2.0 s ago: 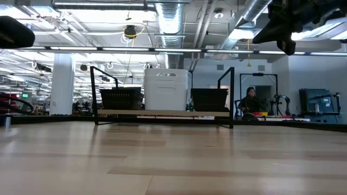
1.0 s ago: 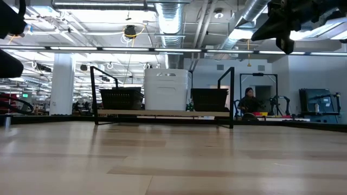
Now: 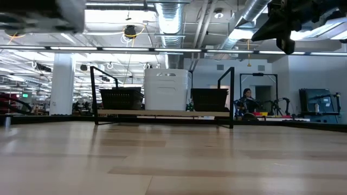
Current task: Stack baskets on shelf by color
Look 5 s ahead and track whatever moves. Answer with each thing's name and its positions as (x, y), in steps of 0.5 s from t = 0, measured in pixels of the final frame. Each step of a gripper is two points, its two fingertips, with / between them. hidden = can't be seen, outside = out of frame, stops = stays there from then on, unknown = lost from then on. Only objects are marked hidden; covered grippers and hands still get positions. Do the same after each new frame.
black slotted basket: (38, 6) (138, 5) (138, 46) (120, 67) (123, 72) (121, 87) (123, 95) (126, 97) stops
left gripper: outside outside (120, 39)/(121, 38) (115, 58)/(117, 57) (121, 66)/(122, 64) (123, 80)/(124, 79) (126, 89)/(127, 88) (129, 90)/(130, 89) (131, 83)/(132, 82) (139, 67)/(140, 67) (146, 51)/(147, 52)
right gripper: (253, 42)/(252, 40) (256, 48)/(255, 46) (259, 50)/(258, 48) (258, 52)/(256, 50) (257, 56)/(255, 54) stops

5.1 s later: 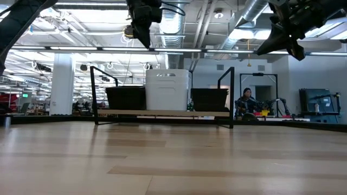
left gripper: (147, 48)/(149, 49) (150, 46)/(151, 47) (136, 69)/(138, 69) (138, 78)/(139, 78) (138, 83)/(139, 82) (137, 84)/(138, 84) (134, 88)/(135, 87) (137, 87)/(138, 86) (144, 86)/(145, 85) (139, 85)/(140, 85) (141, 66)/(143, 66)
right gripper: (258, 55)/(256, 53) (258, 55)/(257, 53) (257, 54)/(256, 52) (257, 54)/(256, 52) (257, 54)/(256, 52) (256, 54)/(255, 52) (256, 54)/(255, 52) (256, 54)/(255, 52) (256, 54)/(255, 52) (256, 54)/(255, 52) (251, 42)/(249, 40)

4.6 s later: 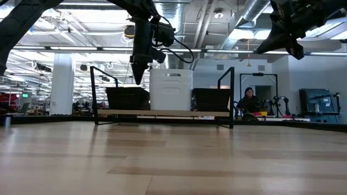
left gripper: (138, 85)/(139, 84) (142, 61)/(143, 61) (124, 44)/(125, 44) (101, 36)/(103, 35) (87, 31)/(88, 29) (76, 25)/(78, 23) (99, 68)/(101, 66) (125, 85)/(127, 83) (139, 53)/(140, 51) (119, 34)/(120, 32) (98, 28)/(99, 26)
right gripper: (256, 54)/(255, 52) (249, 39)/(248, 37) (244, 25)/(243, 23) (245, 15)/(244, 13) (247, 7)/(247, 6) (249, 0)/(249, 0) (243, 3)/(242, 1) (246, 4)/(245, 2) (246, 6)/(246, 4) (259, 0)/(259, 0) (279, 0)/(279, 0)

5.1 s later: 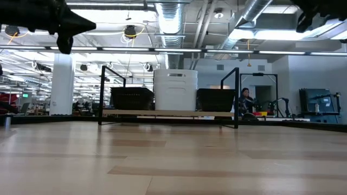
left gripper: (95, 28)/(96, 25) (94, 49)/(94, 47) (94, 49)/(95, 47) (94, 52)/(95, 50) (92, 62)/(93, 60) (90, 49)/(90, 46) (87, 37)/(87, 34) (83, 44)/(83, 41) (85, 36)/(85, 34) (89, 45)/(90, 42) (91, 47)/(91, 44)
right gripper: (282, 0)/(281, 0) (274, 20)/(274, 17) (267, 43)/(267, 41) (264, 55)/(264, 52) (264, 63)/(264, 60) (267, 56)/(267, 53) (270, 49)/(270, 47) (270, 53)/(270, 50) (268, 54)/(268, 51) stops

